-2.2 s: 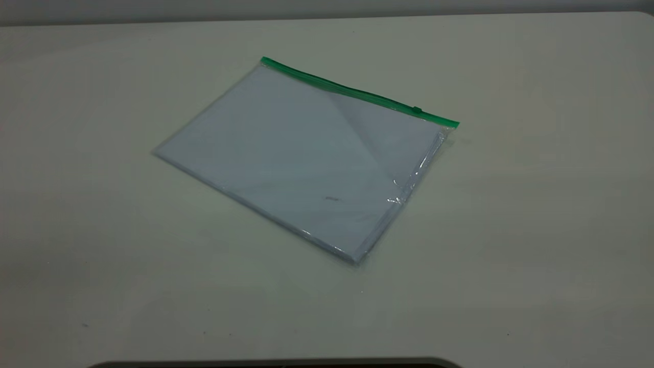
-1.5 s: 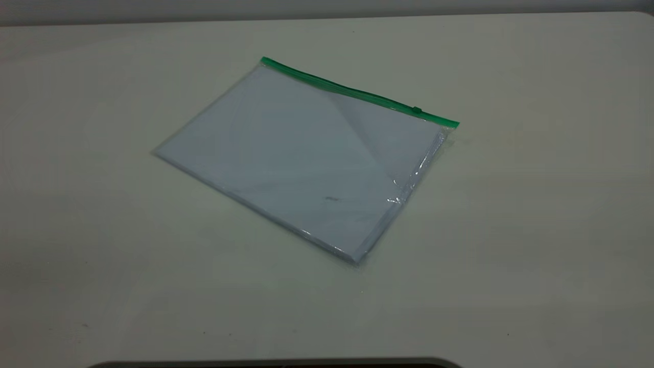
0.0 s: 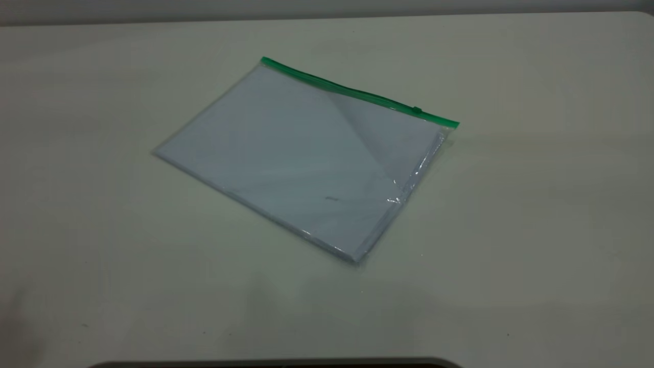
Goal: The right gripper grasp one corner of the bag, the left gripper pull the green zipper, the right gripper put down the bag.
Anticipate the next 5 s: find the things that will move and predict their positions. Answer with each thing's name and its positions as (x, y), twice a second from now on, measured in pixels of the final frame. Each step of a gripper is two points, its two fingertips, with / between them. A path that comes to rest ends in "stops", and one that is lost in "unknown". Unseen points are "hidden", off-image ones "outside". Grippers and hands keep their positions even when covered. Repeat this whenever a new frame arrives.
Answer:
clear plastic bag with green zipper: (308, 154) (308, 154) (308, 154) (308, 154) (308, 154) (308, 154) (308, 154) (305, 151) (304, 148) (299, 140) (291, 140)
robot's left gripper: outside outside outside outside outside outside outside outside (172, 18)/(202, 27) (253, 23)/(275, 42) (314, 8)/(321, 39)
robot's right gripper: outside outside (648, 63)/outside (505, 88)/(536, 95) (453, 124)/(477, 133) (440, 141)/(462, 148) (422, 145)/(441, 151) (401, 144)/(418, 147) (405, 136)/(406, 137) (392, 111)/(393, 111) (387, 97)/(388, 96)

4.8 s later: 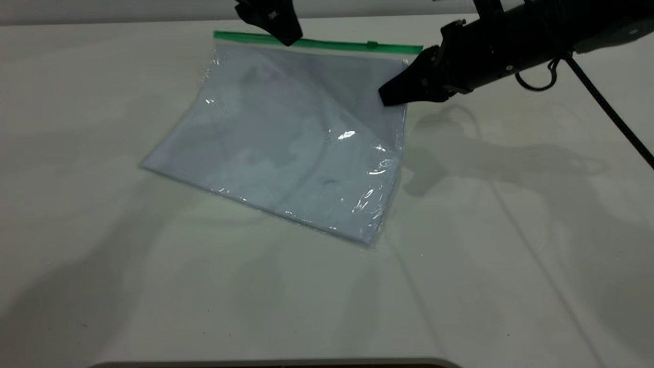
clear plastic bag with green zipper: (294, 131) (287, 150) (282, 187) (281, 188) (281, 187) (281, 187) (281, 187) (281, 186) (283, 187) (280, 179) (278, 168)
robot's left gripper: (284, 12)/(299, 37) (344, 19)/(347, 51) (351, 37)/(351, 69) (360, 64)/(356, 93) (368, 70)/(366, 90) (368, 69)/(366, 86) (367, 82)/(366, 98) (371, 84)/(371, 87) (357, 90)/(356, 92) (319, 80)/(319, 83) (271, 79)/(271, 81)
robot's right gripper: (385, 95)/(386, 95) (383, 106)/(384, 105) (383, 130)/(383, 129) (382, 127)/(382, 126) (382, 127)/(382, 125) (382, 126)/(382, 125) (382, 126)/(382, 125) (381, 125)/(382, 124) (379, 122)/(379, 121) (372, 110)/(372, 109) (369, 98)/(370, 97)

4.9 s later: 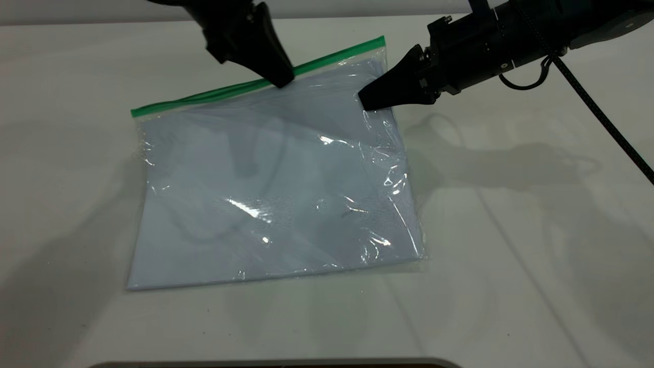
clear plastic bag with green zipper: (272, 171) (299, 161) (316, 158) (329, 174) (335, 186) stops
robot's left gripper: (284, 79)/(284, 81) (228, 84)/(228, 86) (196, 96)/(196, 98) (176, 104)/(176, 107) (166, 88)/(174, 103) outside outside outside outside outside outside
robot's right gripper: (367, 100)/(368, 99) (399, 84)/(400, 84) (413, 79)/(414, 79) (419, 77)/(421, 77) (432, 67)/(459, 71) outside outside outside outside outside outside

